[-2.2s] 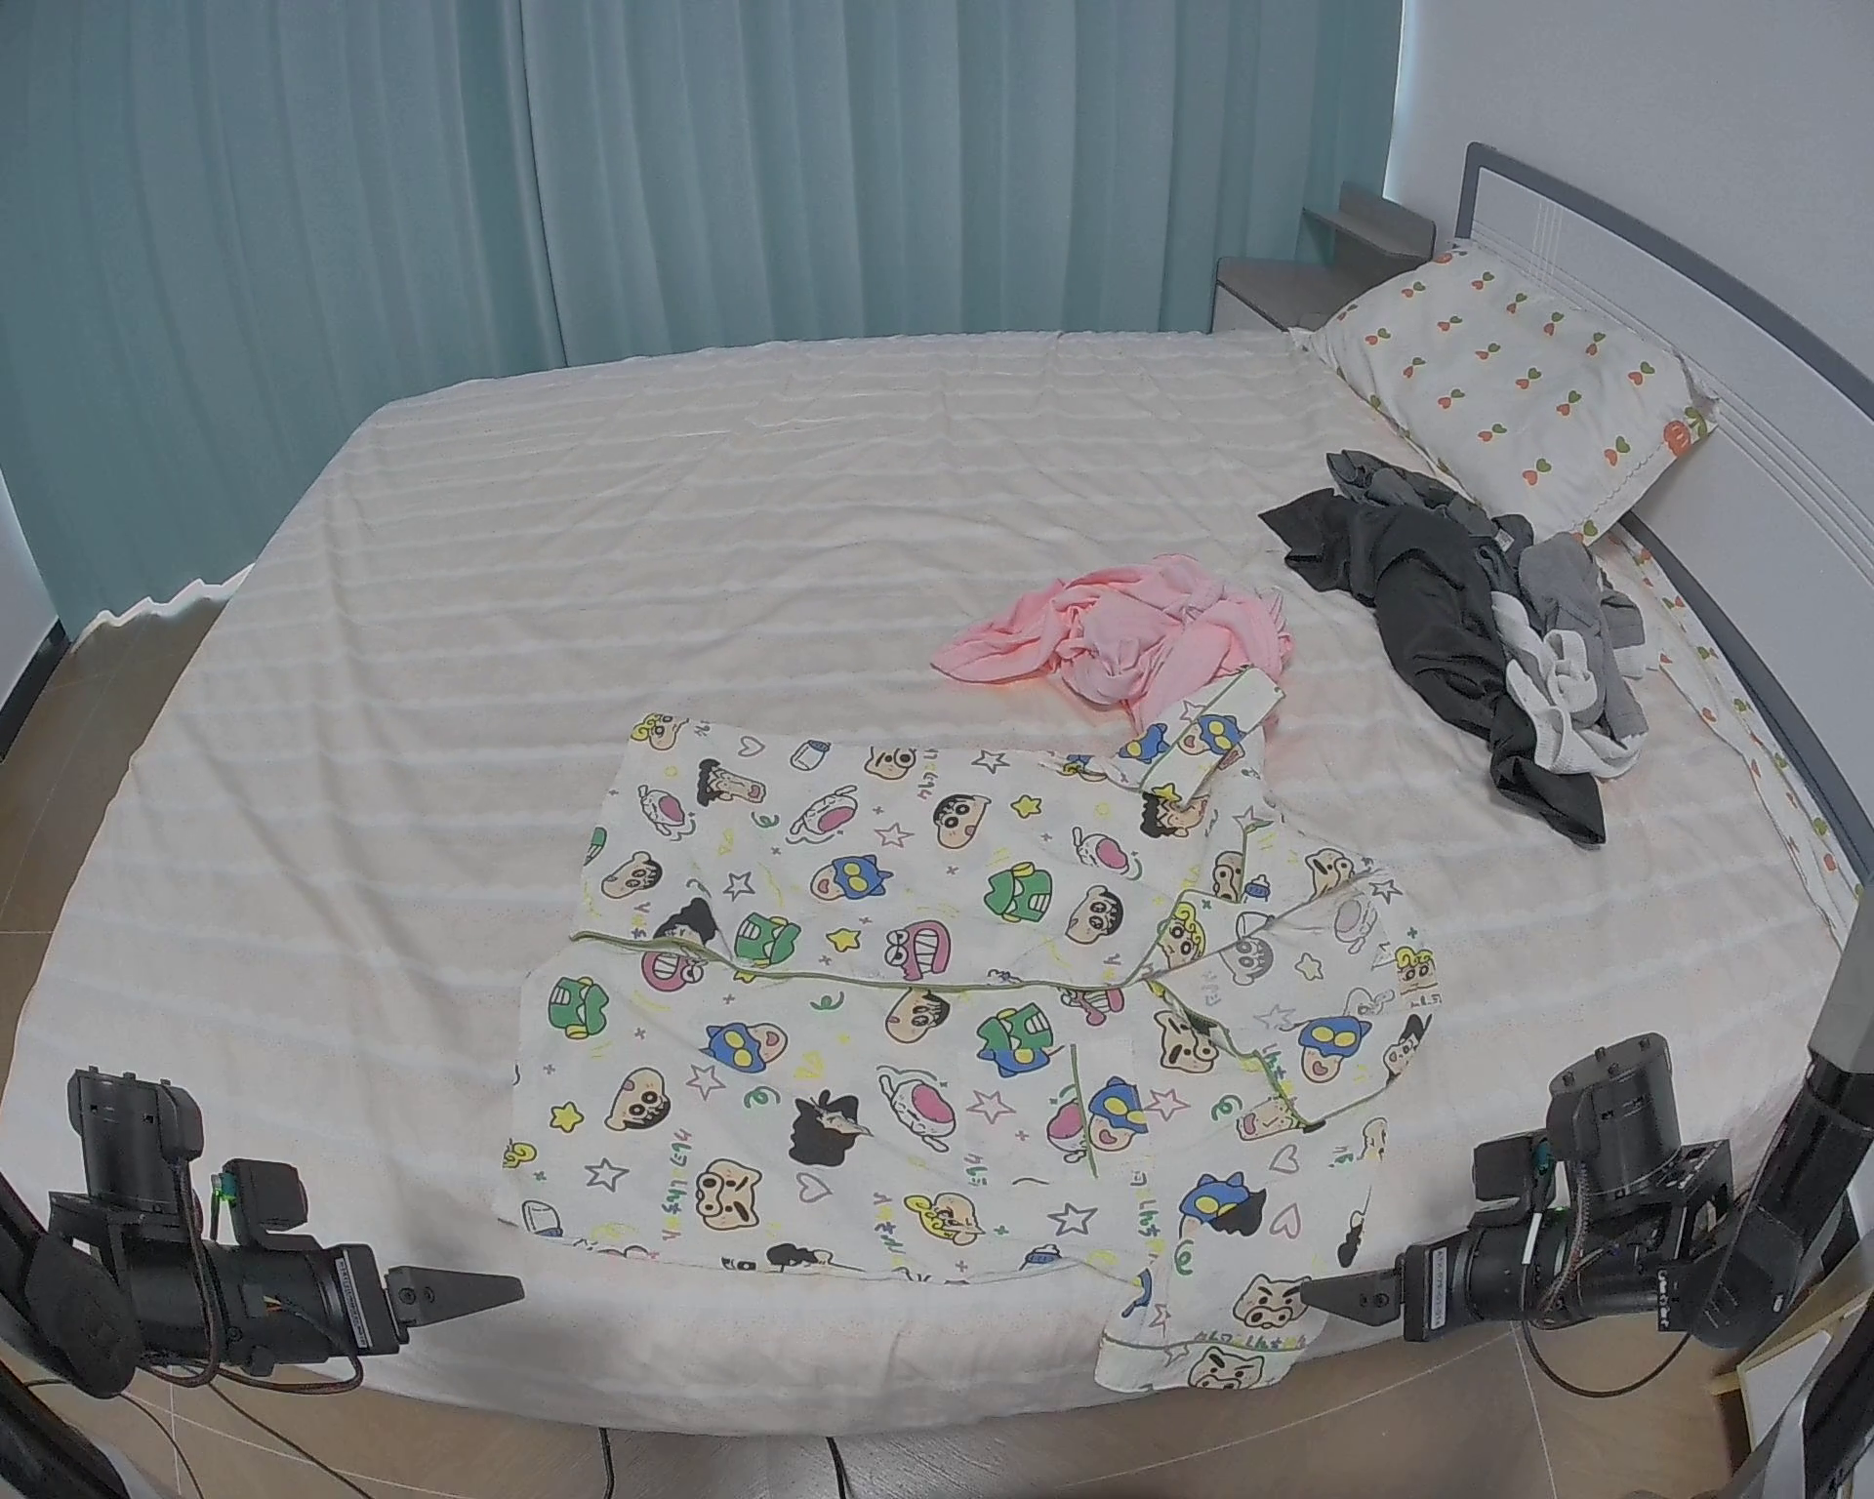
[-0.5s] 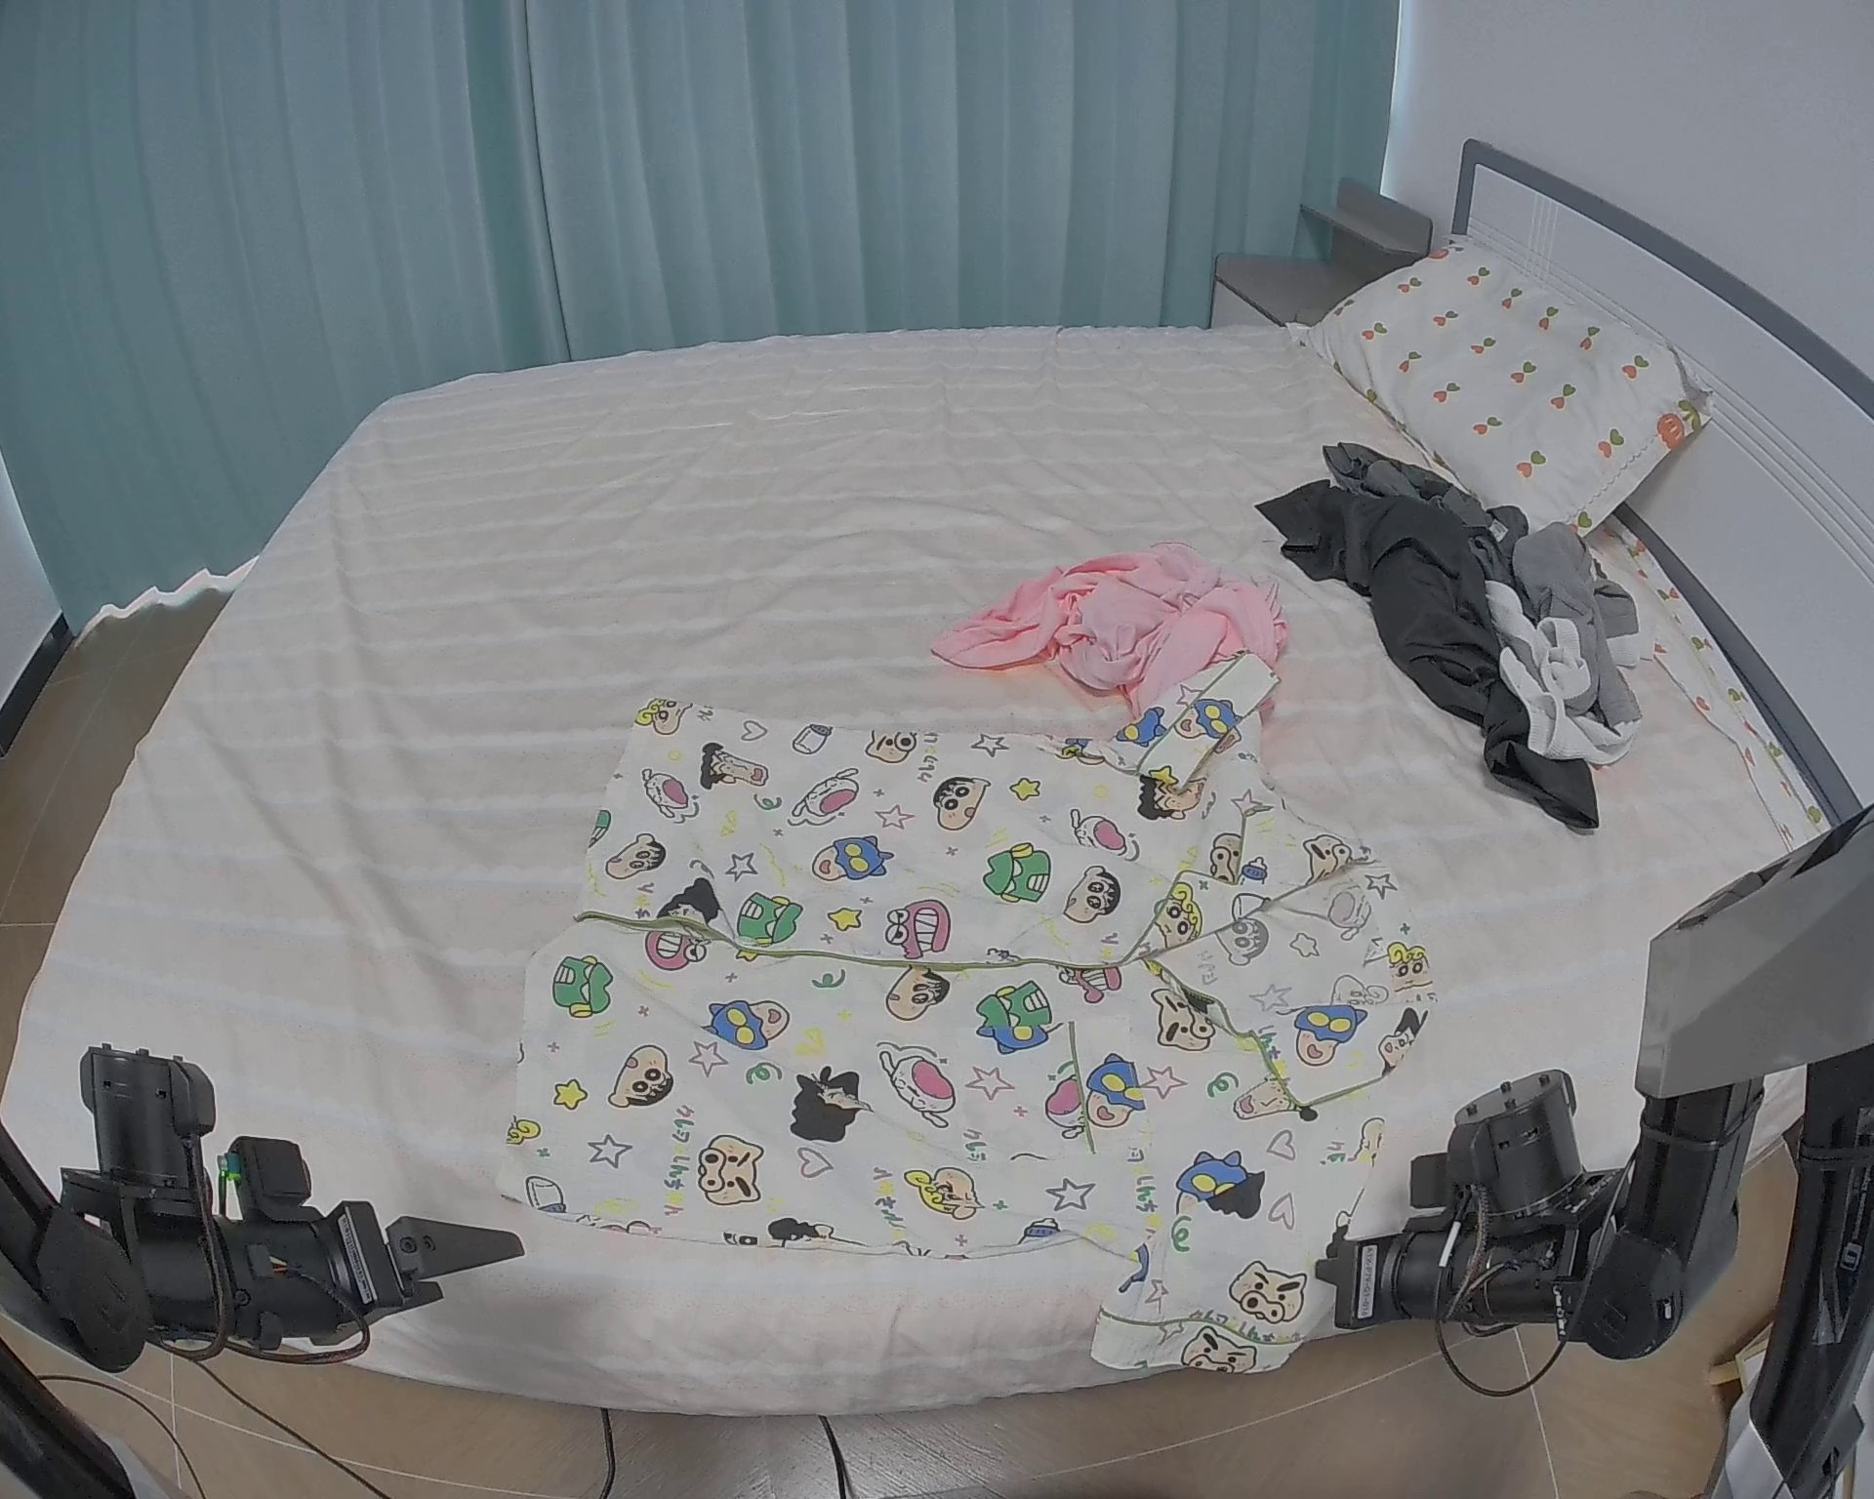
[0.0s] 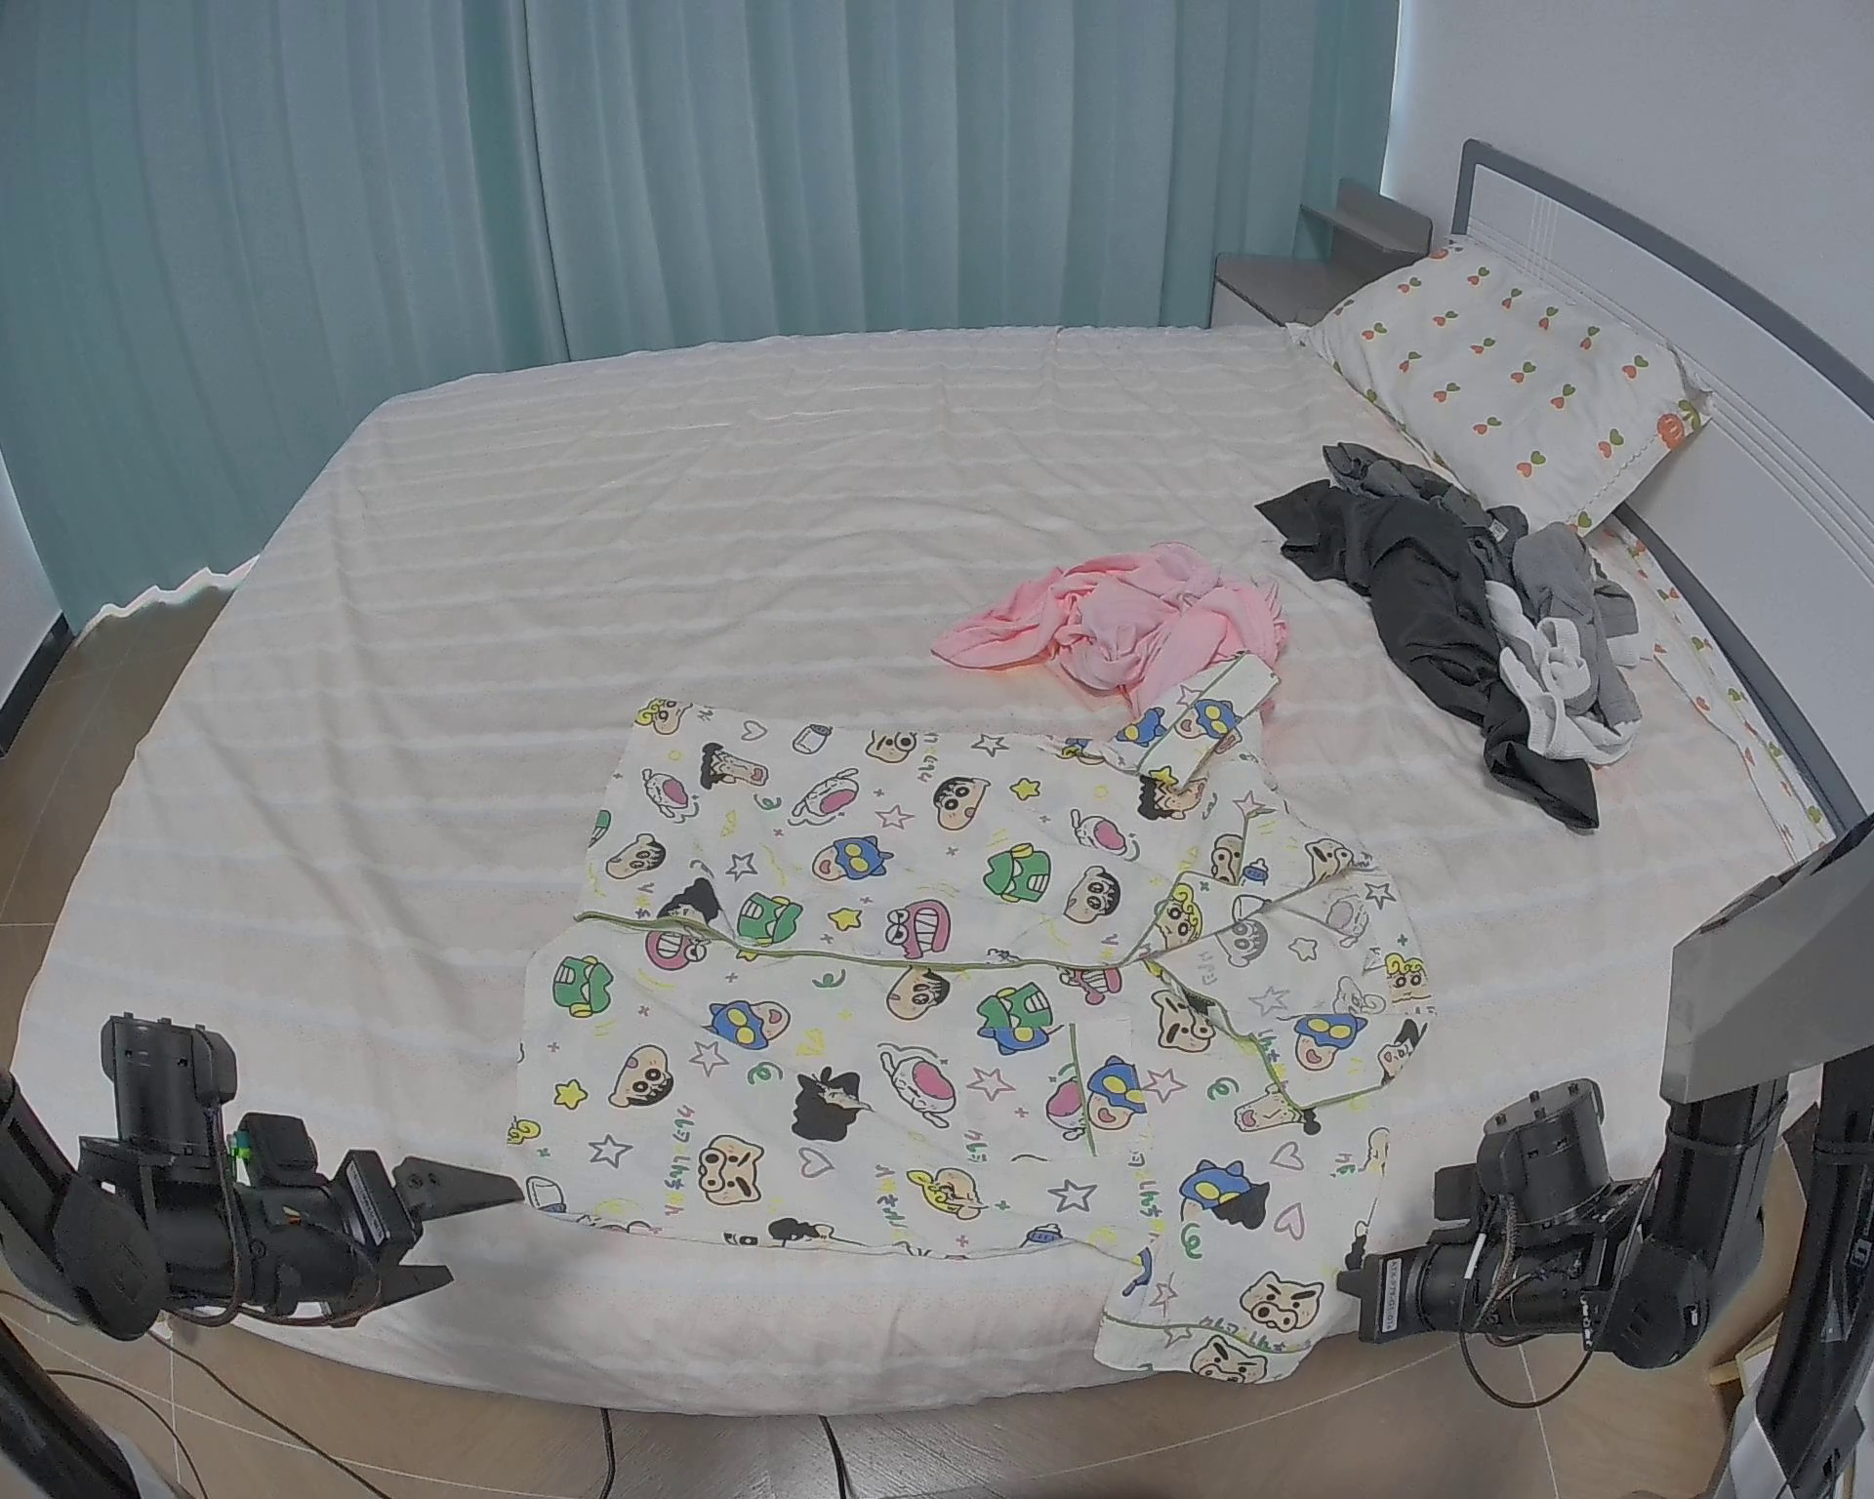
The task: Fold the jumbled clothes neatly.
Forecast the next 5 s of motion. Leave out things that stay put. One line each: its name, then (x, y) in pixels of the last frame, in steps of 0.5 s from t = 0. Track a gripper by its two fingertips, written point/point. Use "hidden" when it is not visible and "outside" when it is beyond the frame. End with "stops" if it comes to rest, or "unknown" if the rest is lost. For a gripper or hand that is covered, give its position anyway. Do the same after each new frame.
white cartoon-print pajama shirt: (981, 1004) (981, 1004) (981, 1004) (981, 1004) (981, 1004) (979, 1009) (968, 1034) (962, 1056) (959, 1066) (957, 1078) (957, 1088)
robot's left gripper: (449, 1275)/(515, 1195) (478, 1242)/(564, 1168) (468, 1248)/(560, 1181) (449, 1220)/(562, 1177) (513, 1185)/(622, 1136) (559, 1207)/(565, 1204) (524, 1276)/(530, 1274) (521, 1312)/(528, 1311) (517, 1321)/(524, 1320) (509, 1339)/(515, 1338) (506, 1351)/(512, 1350)
robot's right gripper: (1344, 1281)/(1348, 1280) (1235, 1275)/(1347, 1254) (1252, 1273)/(1284, 1265) (1271, 1273)/(1277, 1272) (1278, 1277)/(1283, 1276) (1284, 1287)/(1289, 1286) (1305, 1327)/(1310, 1325) (1307, 1359)/(1312, 1358) (1303, 1353)/(1309, 1351) (1323, 1387)/(1328, 1386) (1334, 1388)/(1339, 1386)

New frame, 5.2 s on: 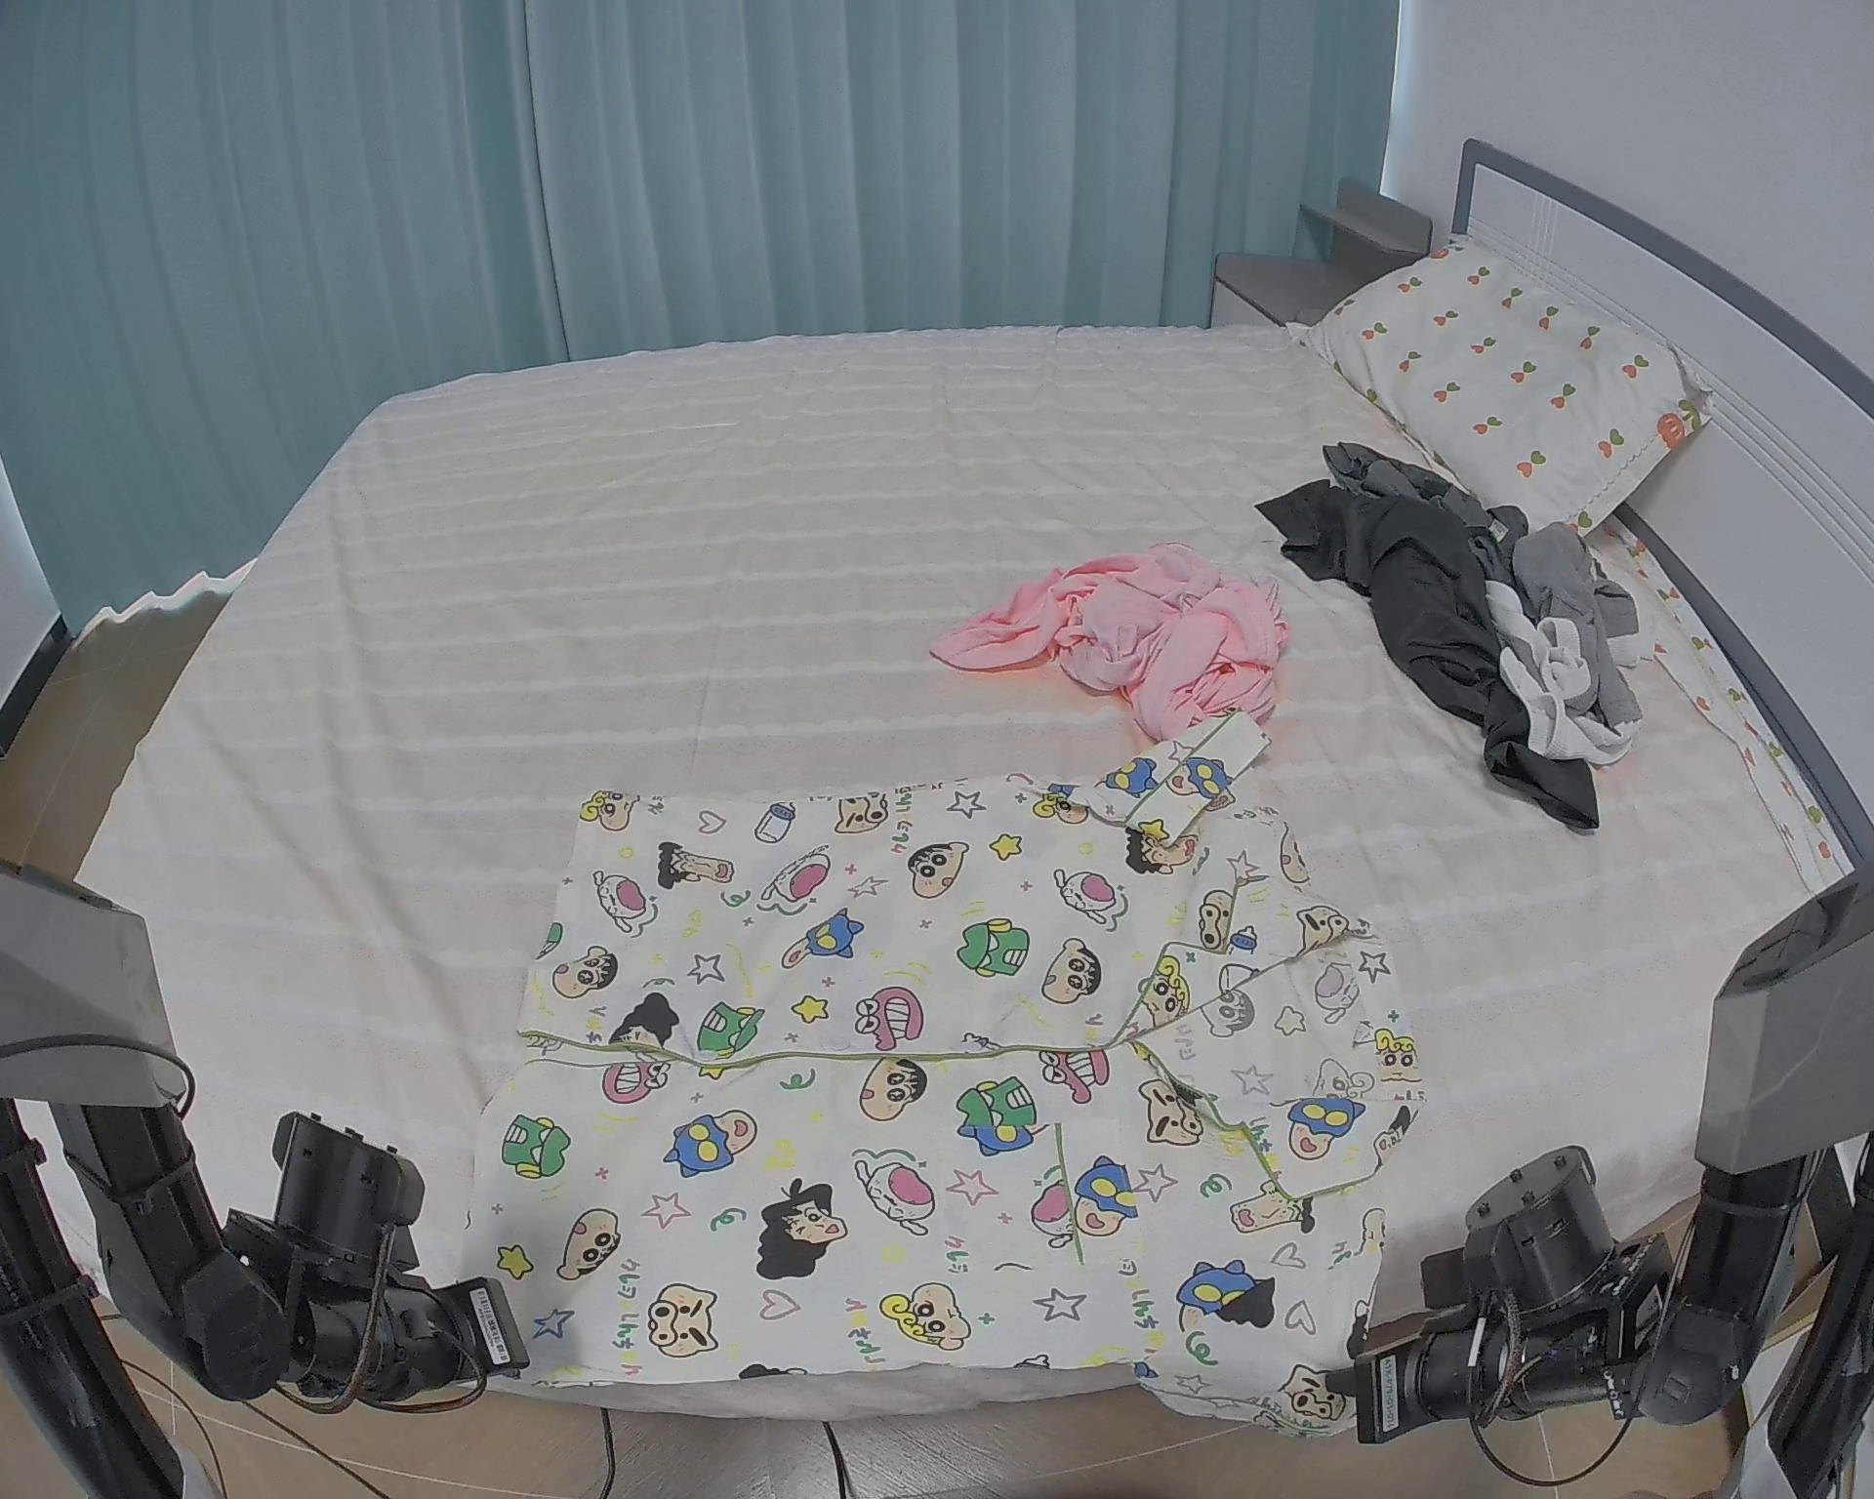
white cartoon-print pajama shirt: (957, 1092) (960, 1075) (967, 1037) (975, 995) (973, 990) (971, 985) (969, 980) stops
robot's left gripper: (504, 1348)/(510, 1347) (507, 1314)/(513, 1312) (505, 1153)/(510, 1149) (523, 1066)/(528, 1062) (540, 1017)/(545, 1013) (555, 996)/(560, 992) (550, 991)/(554, 986) (552, 992)/(557, 988) (542, 986)/(547, 981) (522, 1010)/(566, 958) (487, 1028)/(564, 939)
robot's right gripper: (1334, 1380)/(1340, 1378) (1342, 1348)/(1347, 1347) (1375, 1222)/(1380, 1222) (1371, 1124)/(1376, 1124) (1359, 1060)/(1364, 1061) (1338, 1021)/(1342, 1021) (1325, 1017)/(1330, 1018) (1310, 996)/(1314, 996) (1297, 967)/(1301, 968) (1265, 961)/(1340, 973) (1306, 979)/(1399, 998)

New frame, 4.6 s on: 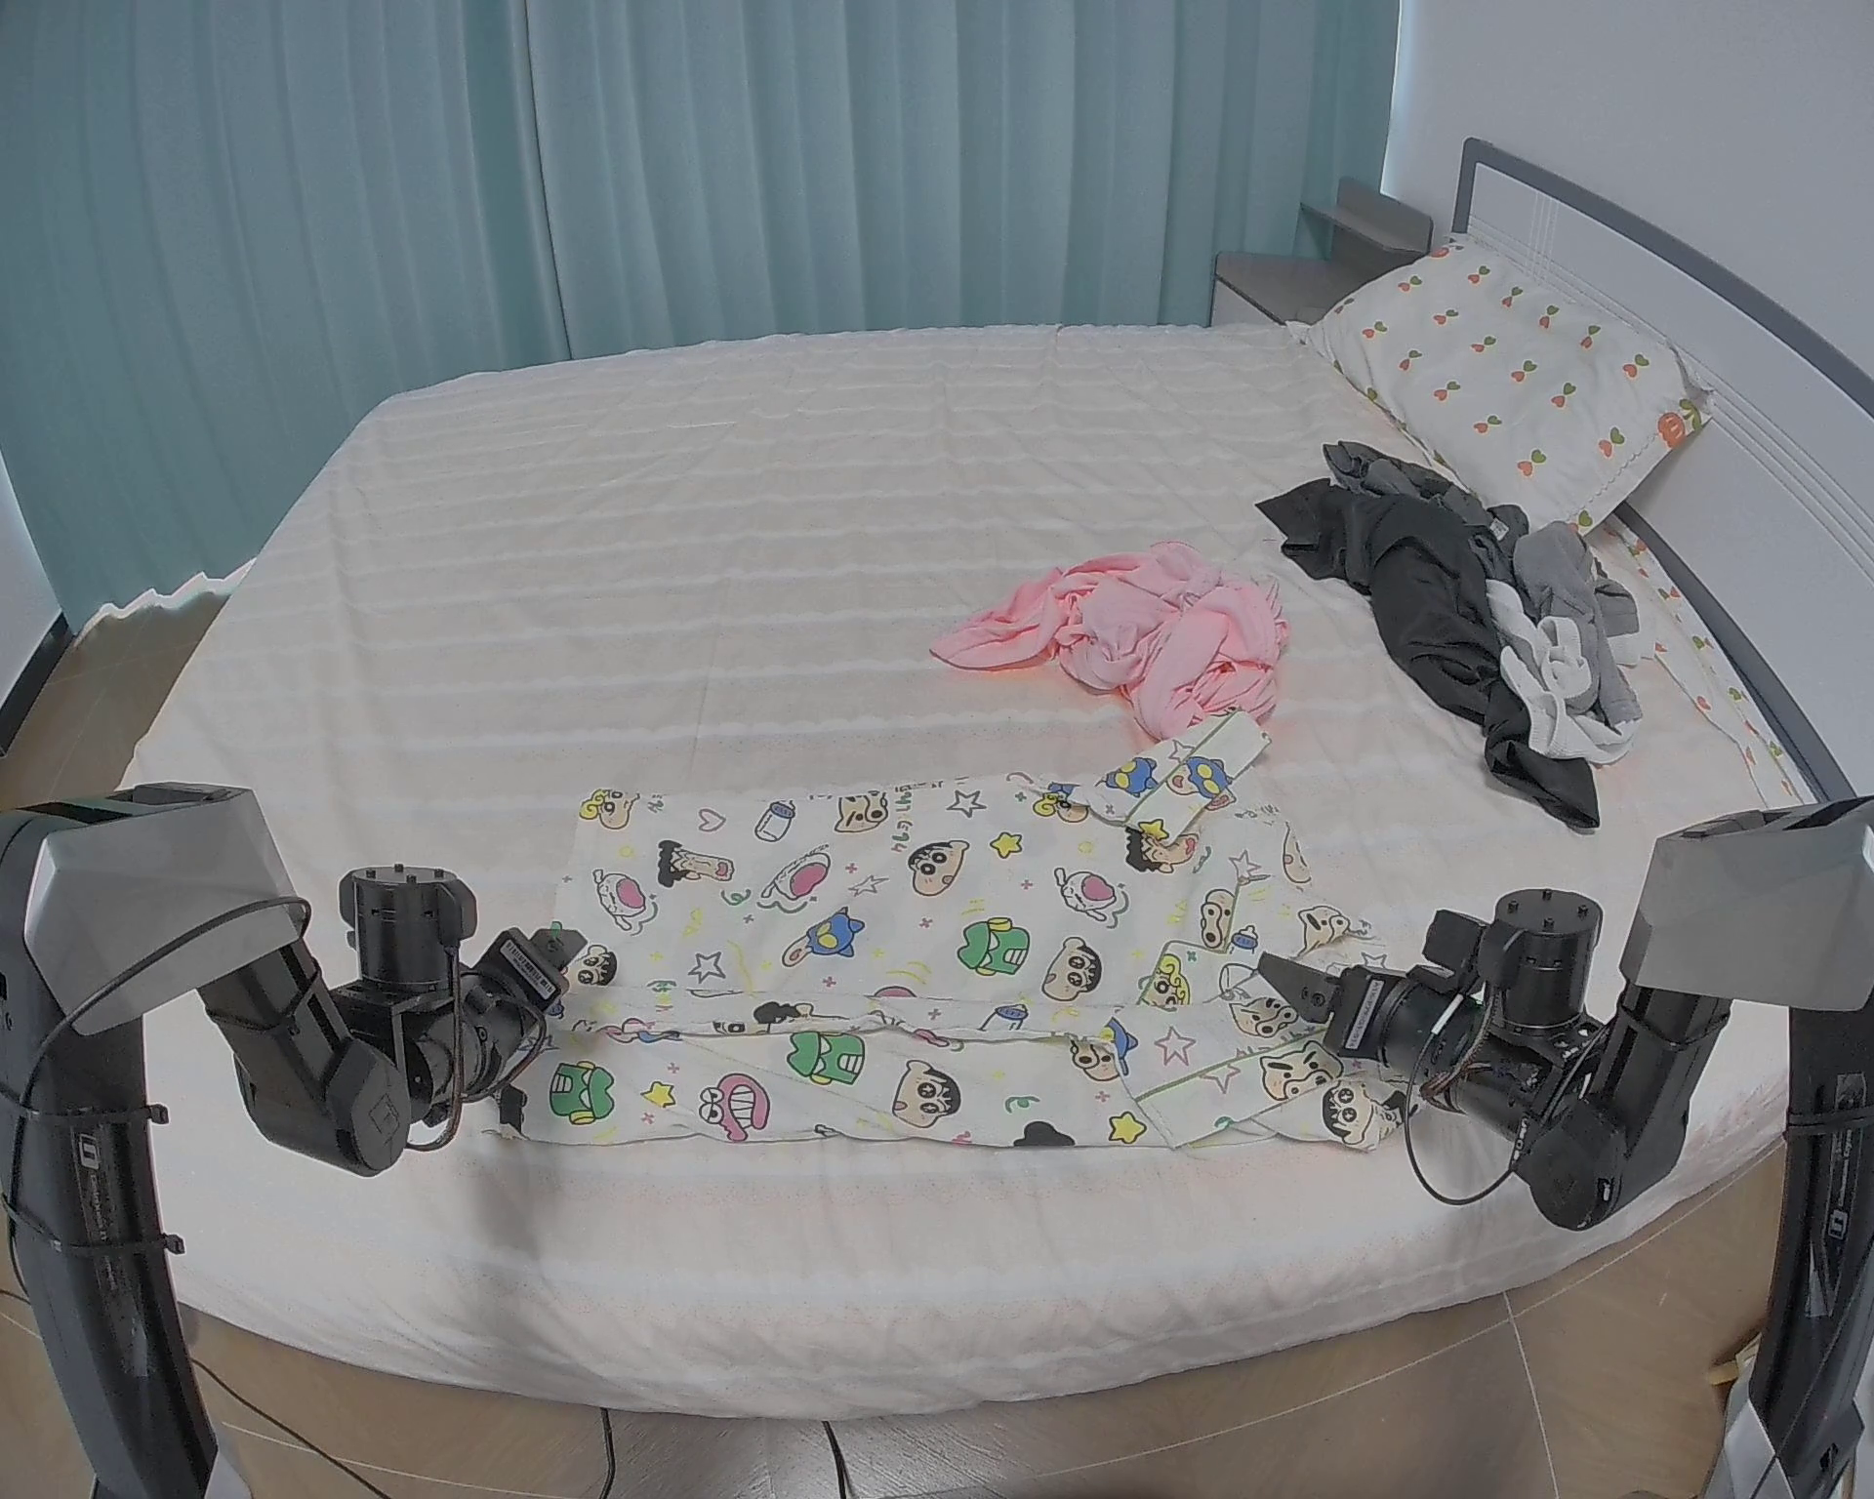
robot's left gripper: (508, 1022)/(574, 944) (494, 1046)/(575, 957) (545, 1021)/(637, 933) (548, 864)/(624, 764) (503, 913)/(595, 850) (485, 1008)/(581, 1020) (498, 1019)/(593, 1033) (498, 1023)/(594, 1037) (533, 1043)/(548, 1046) (519, 1073)/(523, 1074) (510, 1108)/(515, 1109)
robot's right gripper: (1266, 961)/(1360, 977) (1313, 973)/(1402, 1001) (1324, 1001)/(1405, 1043) (1318, 1007)/(1400, 1048) (1313, 1023)/(1396, 1061) (1286, 1086)/(1377, 1107) (1278, 1100)/(1370, 1117) stops

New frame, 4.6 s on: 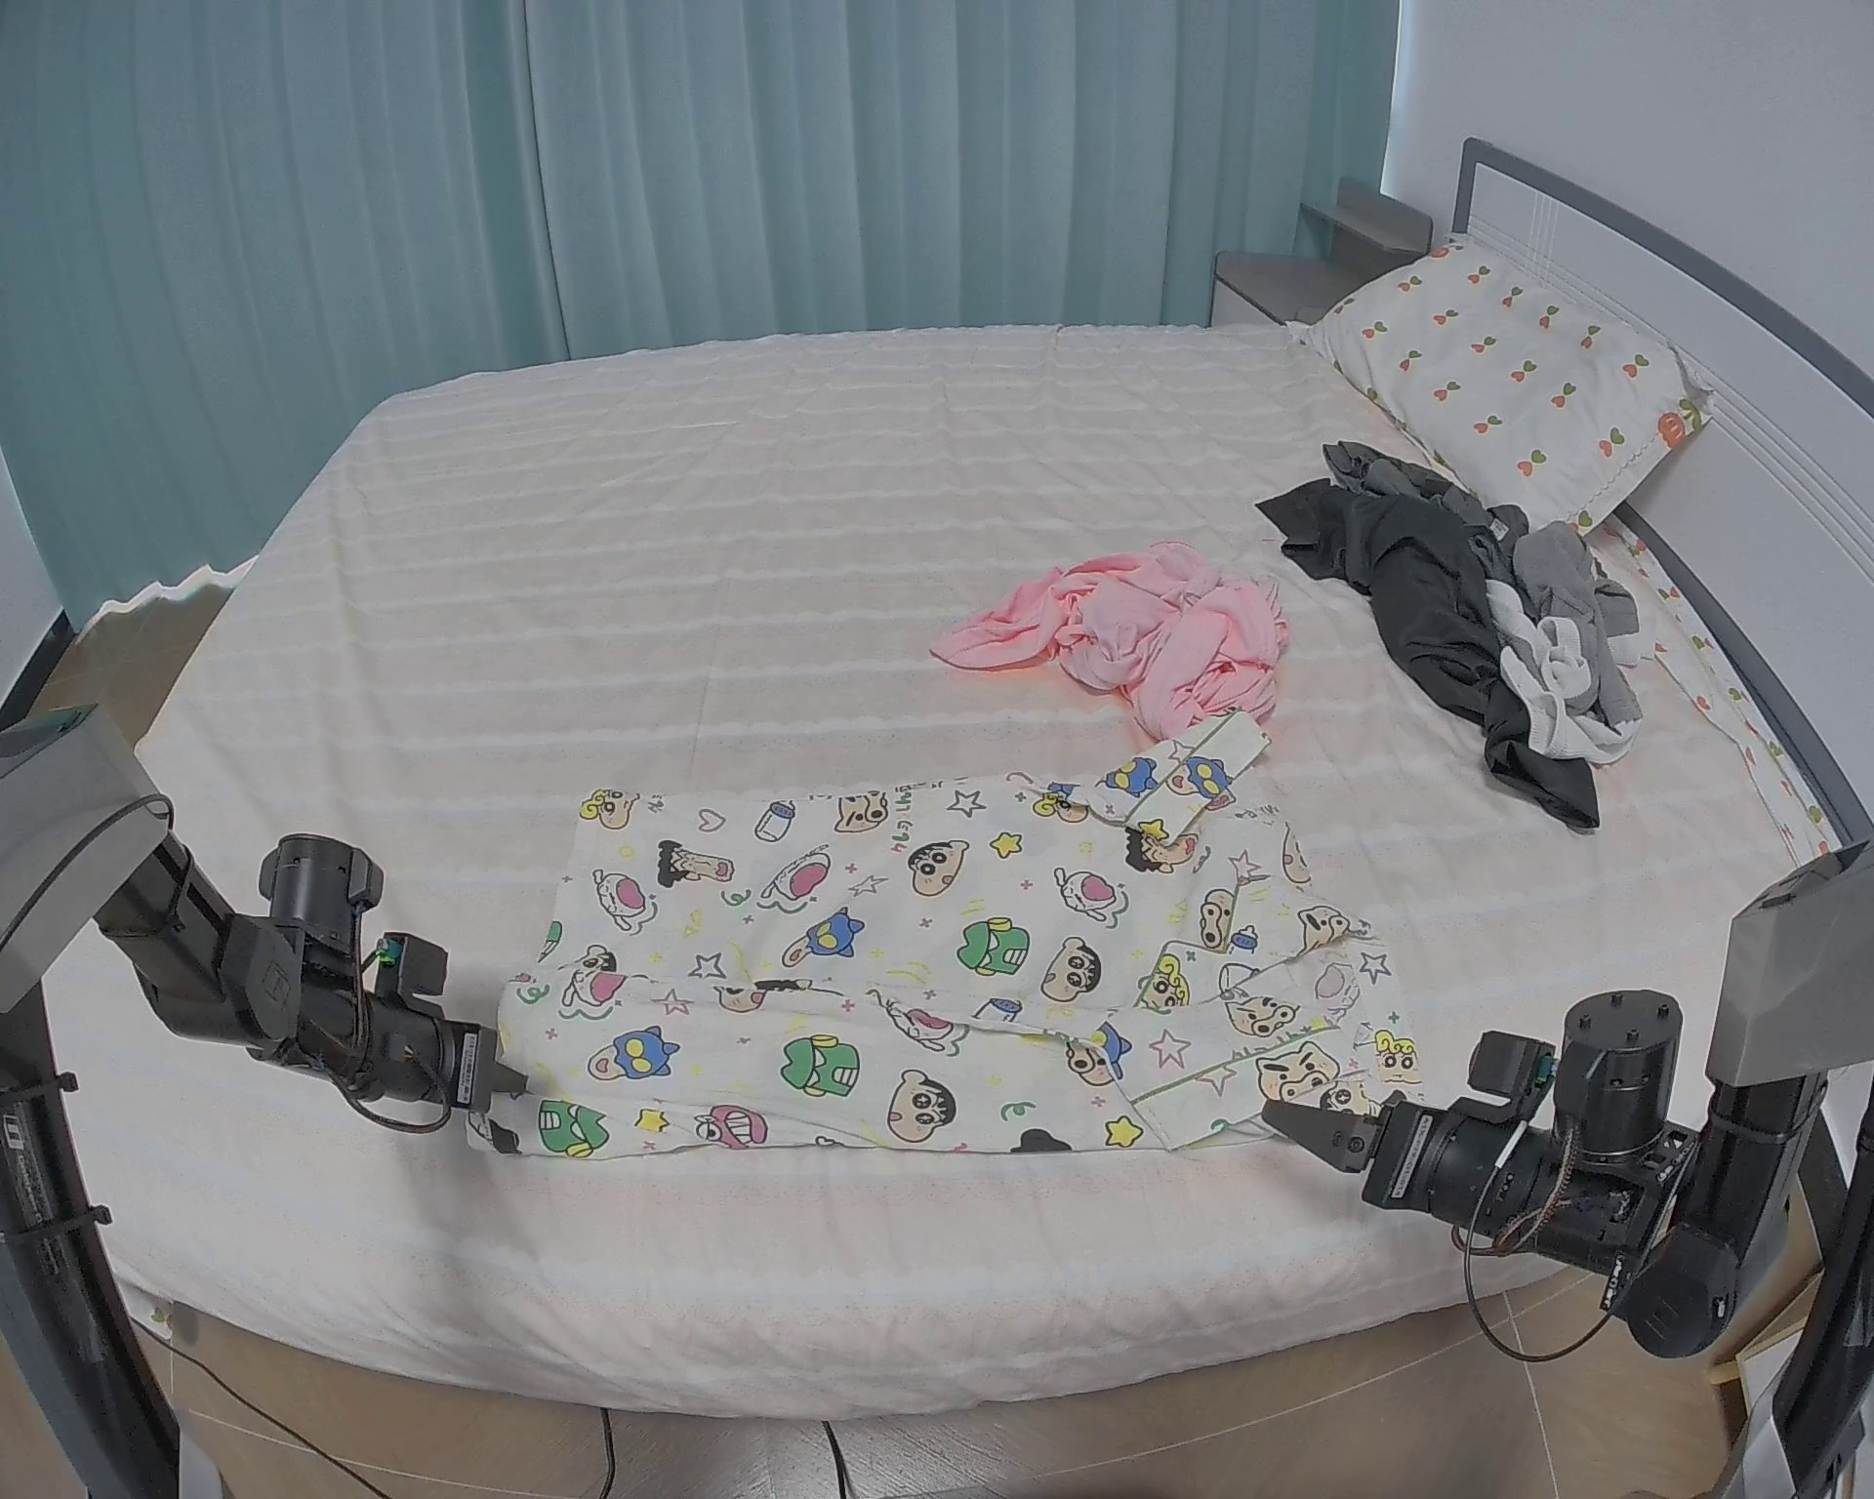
robot's left gripper: (516, 1082)/(520, 1082) (510, 1111)/(514, 1111) (501, 1115)/(526, 1119) (440, 1092)/(529, 1086) (421, 1089)/(473, 992) (427, 1157)/(460, 1042) (434, 1171)/(467, 1058) stops
robot's right gripper: (1271, 1108)/(1363, 1125) (1272, 1109)/(1364, 1125) (1272, 1107)/(1364, 1123) (1315, 1033)/(1400, 1065) (1242, 1038)/(1323, 1100) (1242, 1033)/(1317, 1107) (1245, 1006)/(1317, 1085) (1286, 1058)/(1295, 1068) (1278, 1069)/(1282, 1073) (1260, 929)/(1265, 933) (1293, 980)/(1298, 983)

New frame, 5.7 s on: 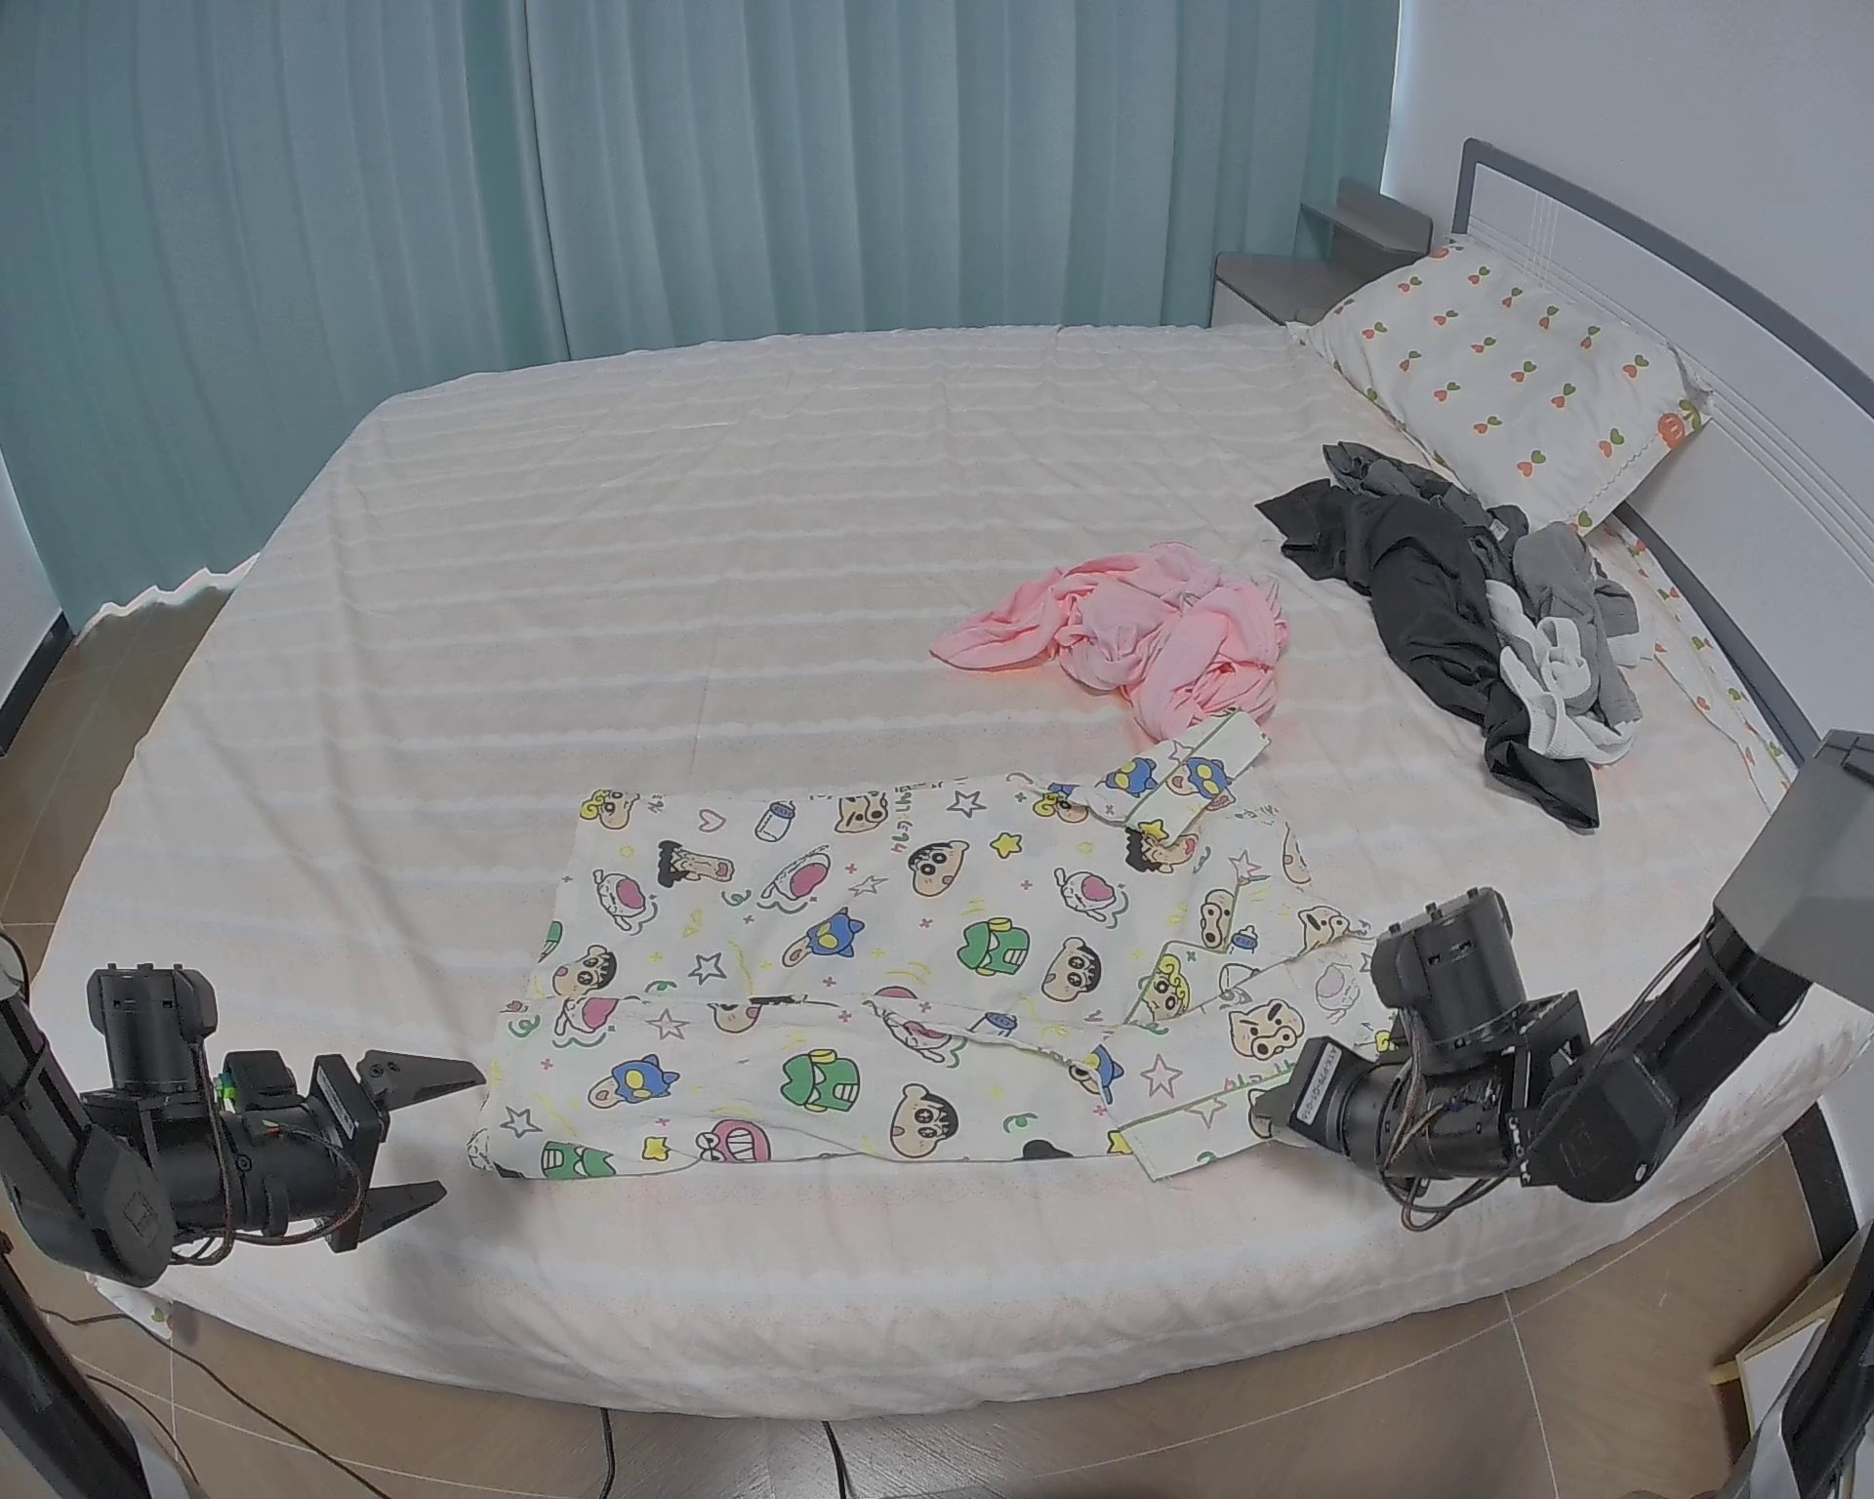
robot's left gripper: (440, 1185)/(476, 1076) (446, 1195)/(482, 1086) (448, 1198)/(486, 1092) (451, 1205)/(491, 1101) (458, 1216)/(499, 1113) (459, 1218)/(499, 1115) (460, 1219)/(501, 1116) stops
robot's right gripper: (1262, 1108)/(1306, 1133) (1130, 1082)/(1257, 1139) (965, 1057)/(1099, 1104) (926, 1058)/(1060, 1090) (937, 963)/(1068, 996) (960, 1047)/(1097, 1082) (1230, 961)/(1326, 1015) (1292, 987)/(1370, 1026) (1277, 996)/(1341, 1031) (1290, 1028)/(1296, 1032) (1308, 1023)/(1310, 1025)

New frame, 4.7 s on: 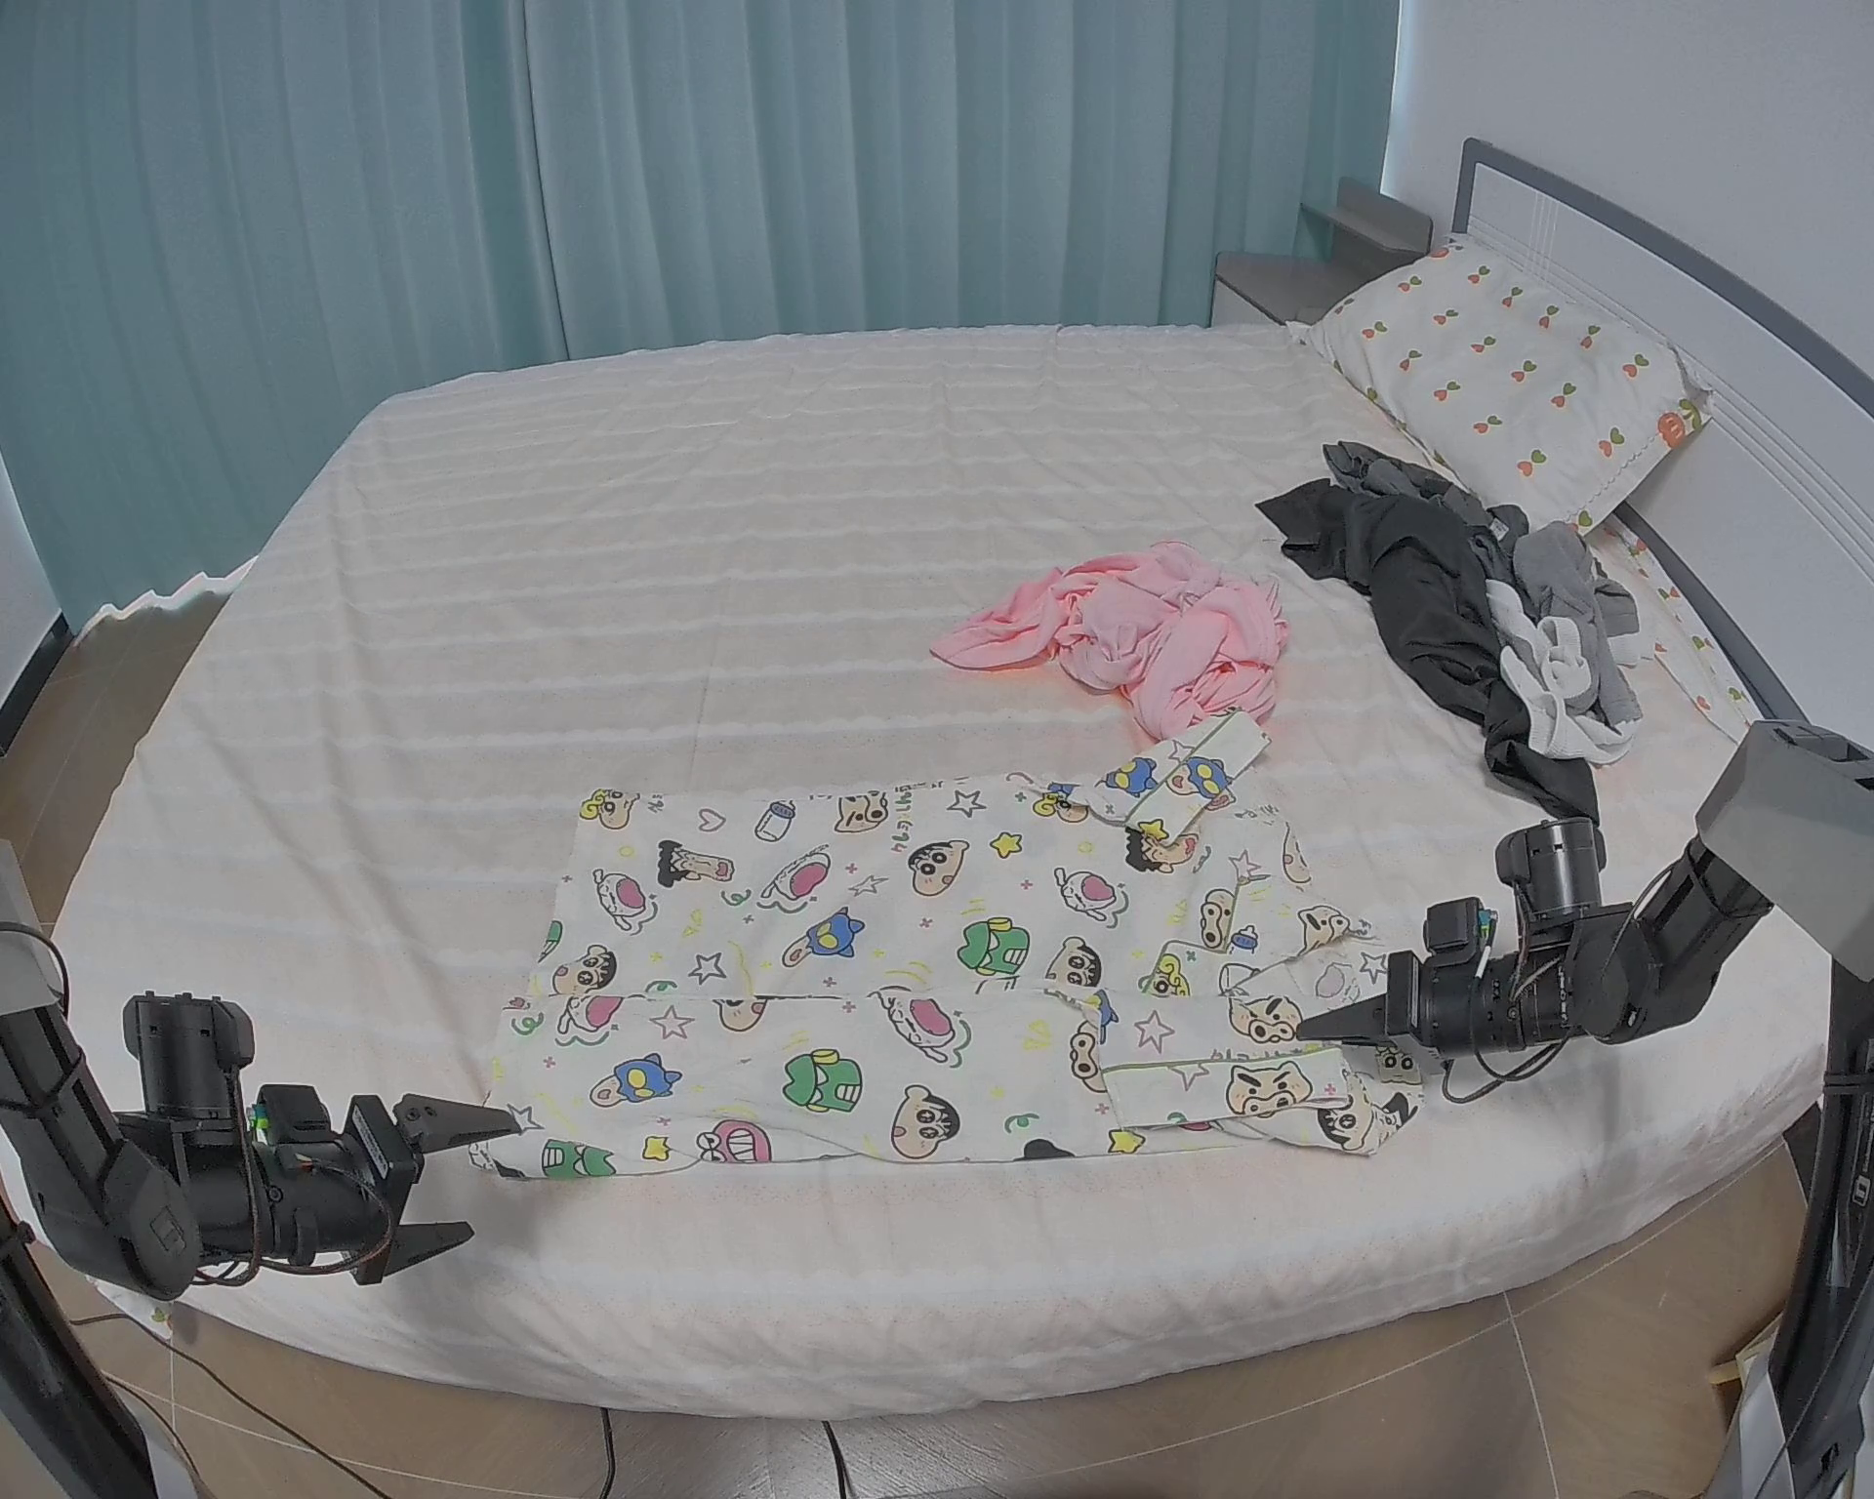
white cartoon-print pajama shirt: (955, 975) (957, 975) (957, 975) (957, 982) (957, 1000) (957, 1018) (960, 1085) (963, 1148) stops
robot's left gripper: (469, 1227)/(512, 1125) (468, 1227)/(512, 1125) (468, 1226)/(512, 1124) (468, 1226)/(512, 1124) (477, 1209)/(527, 1114) (491, 1198)/(543, 1108) stops
robot's right gripper: (1298, 1031)/(1301, 1033) (1317, 1006)/(1319, 1007) (1328, 995)/(1331, 996) (1323, 1028)/(1327, 1030) (1322, 1011)/(1390, 1036) (1379, 1003)/(1445, 1022) (1369, 1010)/(1435, 1030) (1194, 894)/(1278, 958) (1118, 962)/(1218, 1017) (1088, 841)/(1184, 902) (1085, 721)/(1190, 765)

